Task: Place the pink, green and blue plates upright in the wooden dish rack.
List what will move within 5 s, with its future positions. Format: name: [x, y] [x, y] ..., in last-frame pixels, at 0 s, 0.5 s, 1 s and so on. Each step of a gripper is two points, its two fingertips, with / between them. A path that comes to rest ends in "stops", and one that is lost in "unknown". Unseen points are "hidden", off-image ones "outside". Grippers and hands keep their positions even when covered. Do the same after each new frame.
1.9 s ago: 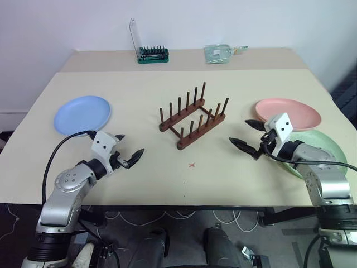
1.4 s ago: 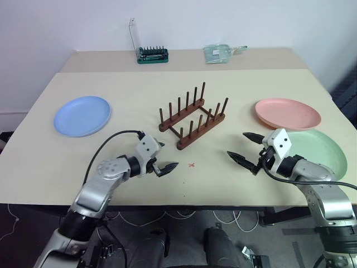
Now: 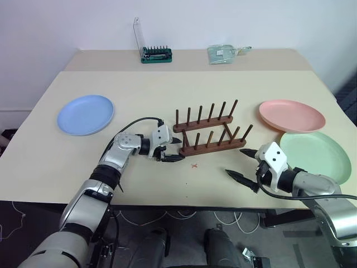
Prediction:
wooden dish rack: [209, 130] [210, 130] [210, 128] [209, 123] [208, 120] stops
pink plate: [292, 116] [293, 117] [291, 116] [289, 115] [288, 114] [288, 107] [289, 86] [253, 76] [243, 89] [242, 101] [241, 101]
left gripper: [182, 141]/[185, 157] [184, 155]/[186, 166] [187, 151]/[189, 155] [183, 148]/[185, 151] [189, 150]/[190, 154] [196, 154]/[198, 159] [196, 155]/[198, 159] [196, 154]/[198, 159] [196, 154]/[198, 158] [196, 155]/[198, 159] [202, 157]/[203, 161]
right gripper: [239, 150]/[225, 170] [238, 153]/[231, 162] [232, 146]/[230, 149] [244, 138]/[237, 147] [266, 125]/[259, 135] [281, 114]/[278, 119] [282, 95]/[281, 98] [255, 67]/[252, 68] [250, 63]/[247, 65] [293, 63]/[278, 63] [298, 136]/[278, 144]

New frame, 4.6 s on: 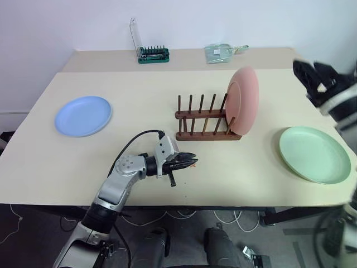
green plate: [315, 155] [313, 154] [320, 149] [290, 8] [260, 43] [230, 77] [213, 100] [213, 101] [215, 101] [214, 101] [212, 100]
blue plate: [83, 117] [83, 117] [85, 116] [85, 116] [83, 116] [81, 117] [80, 117] [80, 117] [82, 115] [83, 113] [115, 93]
left gripper: [196, 155]/[198, 160] [203, 157]/[205, 162] [202, 157]/[204, 161] [204, 157]/[205, 161] [200, 156]/[201, 160] [195, 154]/[197, 158] [186, 146]/[190, 151] [152, 108]/[167, 116] [79, 114]/[90, 115] [67, 125]/[71, 126] [91, 98]/[94, 100]
right gripper: [314, 61]/[293, 60] [293, 155]/[274, 165] [297, 151]/[294, 155] [291, 0]/[287, 0] [259, 24]/[256, 25] [227, 49]/[224, 50] [209, 64]/[203, 69] [204, 63]/[189, 88] [188, 69]/[174, 99] [189, 73]/[175, 103] [182, 78]/[172, 106]

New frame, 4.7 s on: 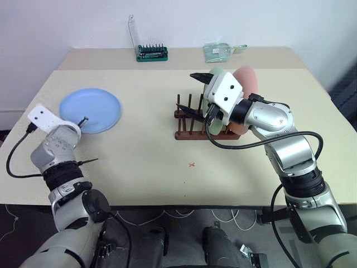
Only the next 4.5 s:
wooden dish rack: [206, 120] [204, 119] [201, 119] stops
pink plate: [242, 100] [238, 99] [235, 98] [235, 98] [235, 98] [234, 98] [230, 97] stops
green plate: [214, 100] [211, 100] [209, 100] [208, 100] [208, 100] [207, 100] stops
blue plate: [90, 111] [132, 81] [162, 60] [159, 47] [156, 34] [161, 27] [168, 67] [172, 87] [174, 94] [177, 99]
left gripper: [71, 119]/[74, 121] [105, 84]/[107, 87] [130, 58]/[132, 61] [102, 68]/[112, 72] [75, 79]/[93, 83] [100, 123]/[117, 129] [127, 132]/[140, 140] [139, 135]/[151, 146] [141, 136]/[153, 146] [143, 137]/[155, 147]
right gripper: [190, 74]/[176, 104] [177, 80]/[170, 108] [167, 84]/[166, 111] [160, 76]/[158, 94] [154, 68]/[149, 77] [159, 55]/[151, 59] [165, 72]/[161, 75] [173, 74]/[168, 77] [180, 64]/[170, 73] [185, 55]/[171, 69]

